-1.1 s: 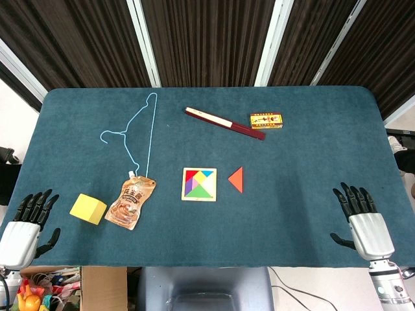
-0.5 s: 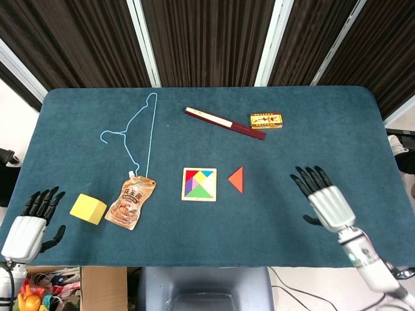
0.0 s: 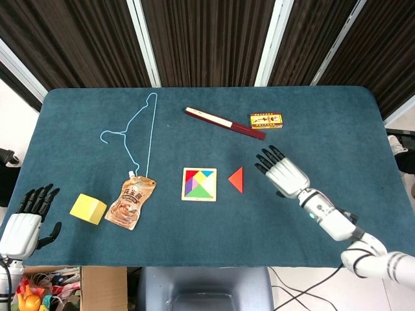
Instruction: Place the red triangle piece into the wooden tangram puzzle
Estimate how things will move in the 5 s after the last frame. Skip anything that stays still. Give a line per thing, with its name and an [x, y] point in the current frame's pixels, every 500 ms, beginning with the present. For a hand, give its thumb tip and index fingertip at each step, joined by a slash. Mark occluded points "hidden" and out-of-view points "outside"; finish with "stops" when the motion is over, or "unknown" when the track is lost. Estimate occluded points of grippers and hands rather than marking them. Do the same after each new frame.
red triangle piece: [237, 179] [237, 179] [237, 179] [237, 179] [237, 180] [237, 180] [232, 179] [221, 179] [209, 181] stops
left robot hand: [60, 223]/[58, 189] [62, 222]/[61, 188] [61, 221]/[60, 187] [59, 220]/[58, 186] [59, 220]/[57, 186] [59, 221]/[58, 187] [58, 220]/[56, 186] [56, 219]/[55, 185] [55, 218]/[52, 184] [53, 218]/[51, 184] [51, 217]/[48, 182]
right robot hand: [276, 193]/[255, 165] [260, 187]/[241, 165] [247, 185]/[232, 168] [242, 182]/[228, 170] [241, 182]/[228, 171] [240, 182]/[228, 172] [235, 181]/[223, 170] [223, 181]/[212, 170] [211, 183]/[199, 173] [209, 184]/[196, 175] [210, 185]/[196, 176]

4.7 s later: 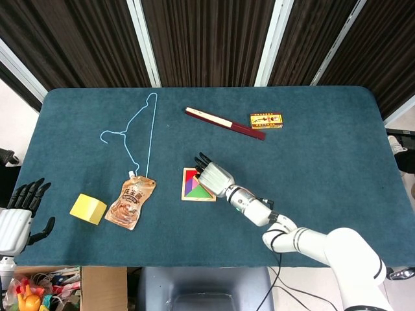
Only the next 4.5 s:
right robot hand: [209, 185]/[196, 176] [210, 185]/[196, 177] [210, 185]/[196, 177] [211, 185]/[194, 173] [217, 181]/[201, 169] [217, 180]/[204, 168] [215, 182]/[202, 170] [215, 183]/[203, 172] [216, 182]/[202, 169] [261, 203]/[244, 163]

